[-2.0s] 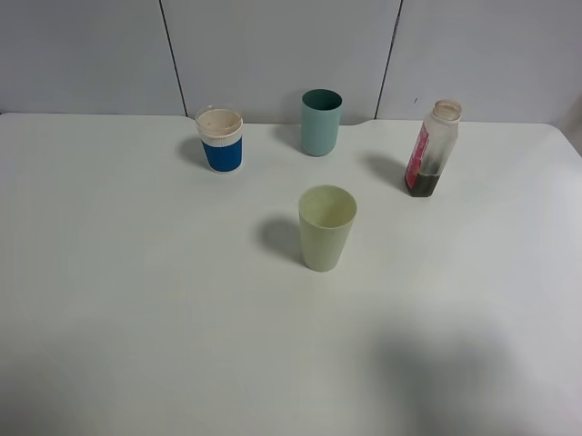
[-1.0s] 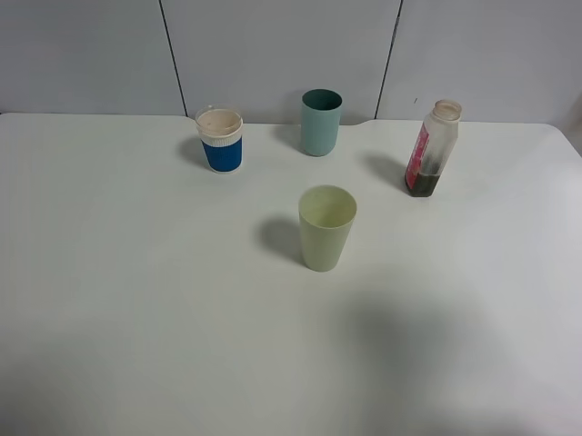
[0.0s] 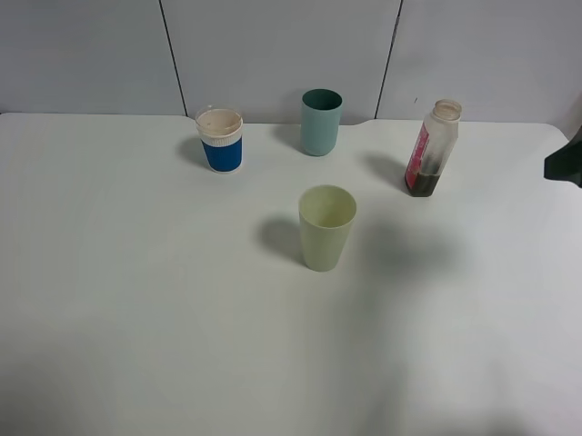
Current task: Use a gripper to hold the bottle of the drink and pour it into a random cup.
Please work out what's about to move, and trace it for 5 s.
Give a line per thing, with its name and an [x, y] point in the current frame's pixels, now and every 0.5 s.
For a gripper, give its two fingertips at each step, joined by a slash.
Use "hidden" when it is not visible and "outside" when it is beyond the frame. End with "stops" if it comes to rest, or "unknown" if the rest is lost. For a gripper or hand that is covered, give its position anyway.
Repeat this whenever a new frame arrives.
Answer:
clear drink bottle with pink label: [432, 150] [432, 150] [432, 150] [432, 150] [432, 150] [432, 150] [432, 150] [431, 149] [426, 148] [422, 147] [420, 138]
black robot gripper: [546, 169]/[580, 165] [489, 197]/[551, 194] [448, 191]/[510, 189] [428, 197]/[491, 194] [425, 167]/[486, 167] [425, 159]/[484, 160] [411, 175]/[469, 174] [401, 170]/[454, 169] [400, 164]/[443, 165] [400, 159]/[436, 161] [398, 151]/[434, 152]

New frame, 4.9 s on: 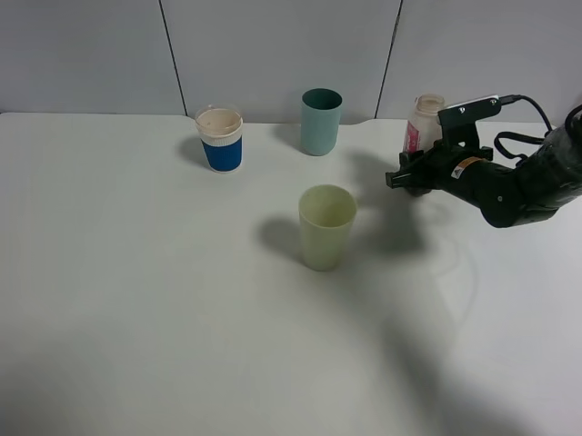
clear drink bottle with pink label: [423, 145] [409, 114] [392, 99] [375, 83] [358, 68] [347, 73] [348, 84] [349, 92] [349, 102] [348, 115] [346, 128]
black robot gripper: [401, 158]/[436, 160] [388, 131]/[424, 128] [377, 118]/[410, 107] [366, 105]/[396, 86] [356, 93]/[382, 65] [349, 94]/[371, 64] [355, 104]/[368, 69] [357, 109]/[365, 74] [360, 115]/[360, 81] [363, 124]/[352, 93] [366, 133]/[344, 105]

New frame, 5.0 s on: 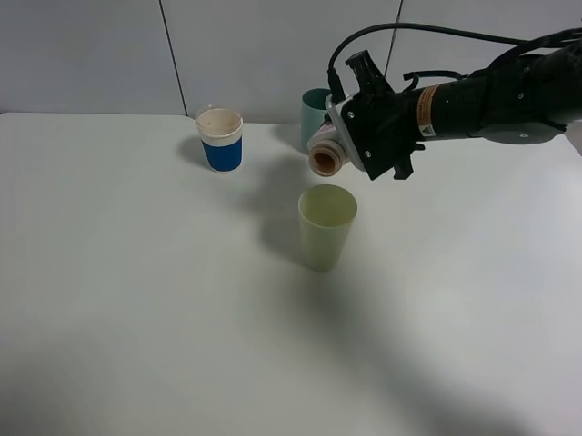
clear drink bottle with pink label: [346, 128] [346, 131] [346, 134] [344, 135] [341, 136] [337, 137] [332, 139] [330, 140] [330, 140] [330, 140] [331, 132]
black robot gripper: [366, 133]/[344, 105] [367, 133]/[341, 108] [367, 133]/[338, 111] [365, 131]/[335, 112] [363, 130]/[331, 114] [359, 129]/[325, 116] [354, 126]/[318, 120] [351, 124]/[314, 124] [351, 124]/[314, 124] [351, 124]/[314, 124] [352, 117]/[314, 117]

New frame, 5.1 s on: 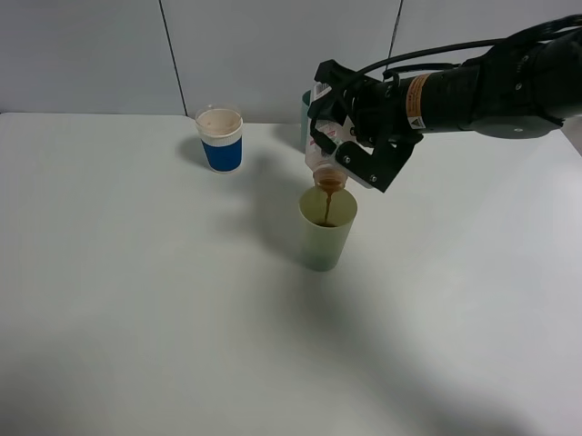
clear drink bottle with pink label: [331, 131] [331, 131] [332, 125] [345, 100] [370, 56] [394, 39] [392, 73] [372, 111] [353, 131] [338, 145] [336, 152]
black robot gripper: [352, 115]/[314, 115] [352, 116]/[314, 115] [355, 122]/[324, 103] [359, 113]/[356, 81] [361, 72]/[388, 53] [371, 48]/[410, 48] [369, 86]/[409, 88] [349, 125]/[388, 123] [332, 147]/[370, 141] [319, 162]/[356, 154] [317, 168]/[355, 160]

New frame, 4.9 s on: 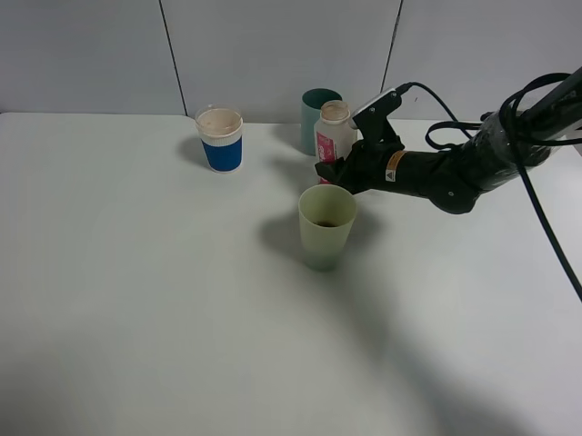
clear drink bottle with pink label: [336, 152] [336, 152] [336, 152] [338, 154] [337, 155] [337, 157] [338, 160] stops
pale green cup: [326, 227] [326, 227] [326, 227] [326, 227] [326, 227] [325, 230] [324, 240] [325, 249] stops
black robot gripper: [317, 168]/[355, 160] [317, 168]/[355, 160] [317, 168]/[355, 160] [310, 173]/[362, 156] [306, 176]/[364, 155] [305, 173]/[363, 151] [309, 170]/[364, 144] [321, 158]/[371, 129] [357, 112]/[412, 80] [461, 45]/[508, 24] [557, 3]/[580, 0]

